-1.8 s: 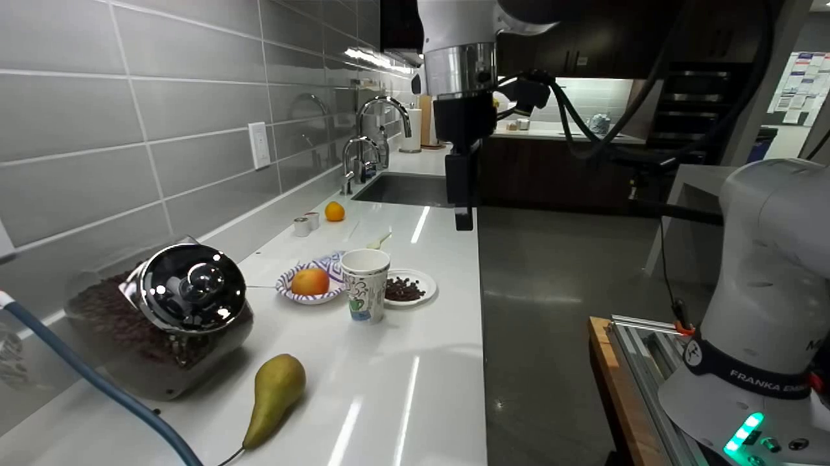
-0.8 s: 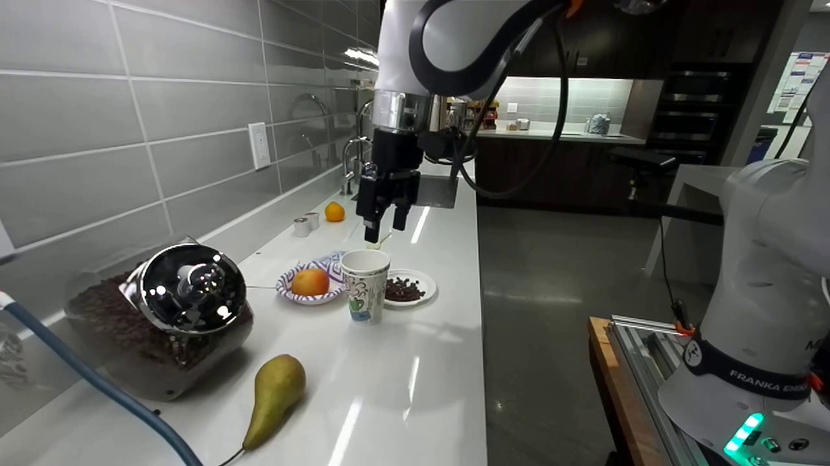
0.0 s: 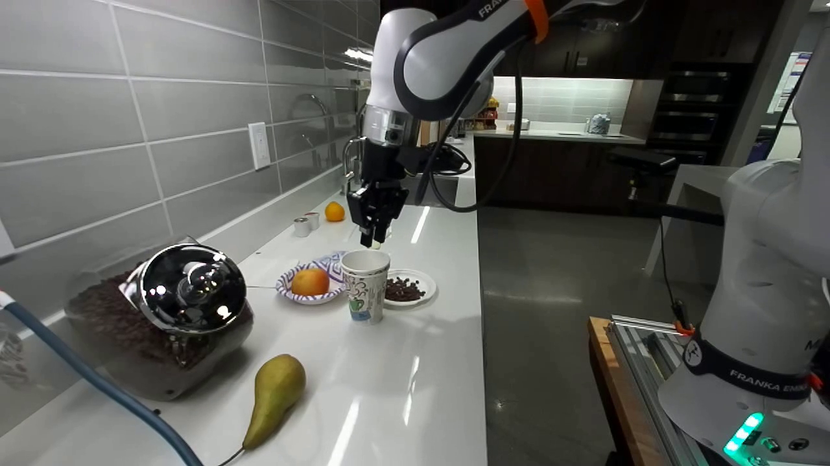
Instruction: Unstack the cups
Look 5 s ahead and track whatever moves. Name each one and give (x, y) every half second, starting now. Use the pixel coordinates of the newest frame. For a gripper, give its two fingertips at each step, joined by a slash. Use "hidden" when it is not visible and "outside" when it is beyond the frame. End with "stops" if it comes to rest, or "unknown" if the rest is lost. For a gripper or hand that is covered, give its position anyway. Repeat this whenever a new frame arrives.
patterned paper cup: (366, 283) (366, 283) (366, 283) (365, 284) (372, 281) (403, 266) (430, 256) (429, 269) (428, 283) (422, 295) (396, 298)
patterned paper cup: (366, 290) (366, 290) (366, 290) (365, 290) (372, 287) (405, 273) (433, 262) (433, 276) (432, 289) (426, 301) (399, 305)
gripper: (378, 240)/(366, 244) (379, 240)/(369, 243) (383, 247)/(371, 251) (383, 253)/(374, 257) (378, 254)/(377, 255) (385, 228)/(384, 228) (447, 223)/(446, 224) (469, 251)/(468, 252) (453, 258)/(452, 259) (428, 253)/(426, 254) (387, 242)/(385, 243)

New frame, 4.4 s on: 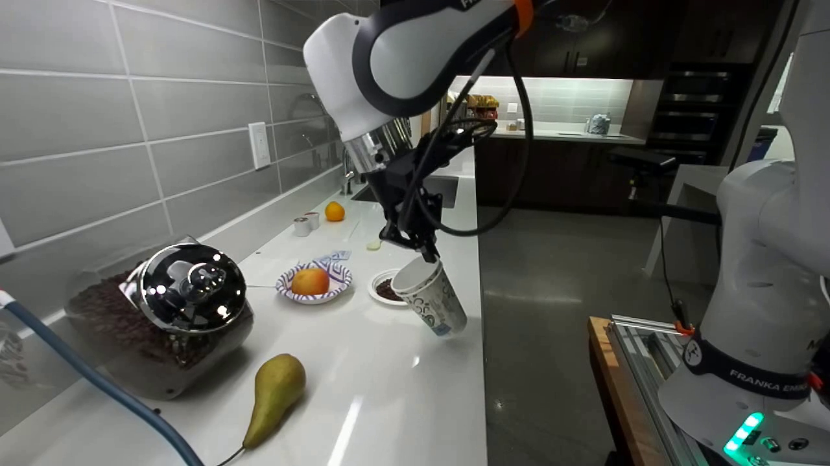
patterned paper cup: (427, 294) (401, 298) (376, 301) (365, 303) (364, 303) (363, 303) (363, 303) (365, 304) (378, 295) (409, 273) (428, 278)
patterned paper cup: (432, 300) (404, 305) (377, 309) (365, 310) (364, 310) (363, 309) (363, 309) (365, 311) (379, 303) (411, 281) (432, 283)
gripper: (433, 258)/(432, 259) (395, 240)/(394, 240) (377, 259)/(376, 260) (382, 255)/(368, 261) (385, 251)/(365, 260) (383, 261)/(371, 267) (382, 268)/(376, 271) (380, 270)/(379, 271) (386, 264)/(385, 265) (418, 235)/(417, 236) (446, 246)/(445, 248)

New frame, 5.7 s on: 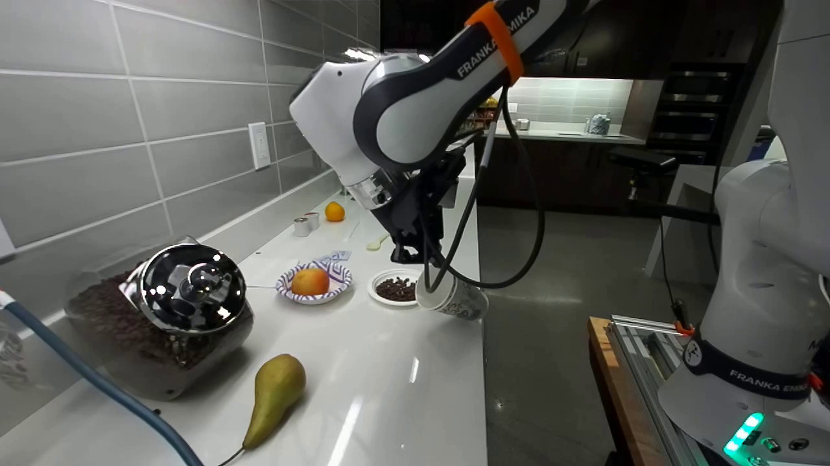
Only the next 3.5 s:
patterned paper cup: (447, 294) (435, 305) (407, 311) (363, 307) (335, 277) (334, 280) (347, 299) (350, 304)
patterned paper cup: (454, 296) (443, 306) (434, 313) (435, 316) (440, 321) (453, 332) (481, 369) (525, 449)
gripper: (440, 262)/(440, 263) (421, 277)/(420, 278) (390, 283)/(388, 284) (366, 271)/(365, 271) (340, 231)/(338, 231) (356, 242)/(355, 242) (360, 268)/(359, 268) (363, 267)/(353, 268)

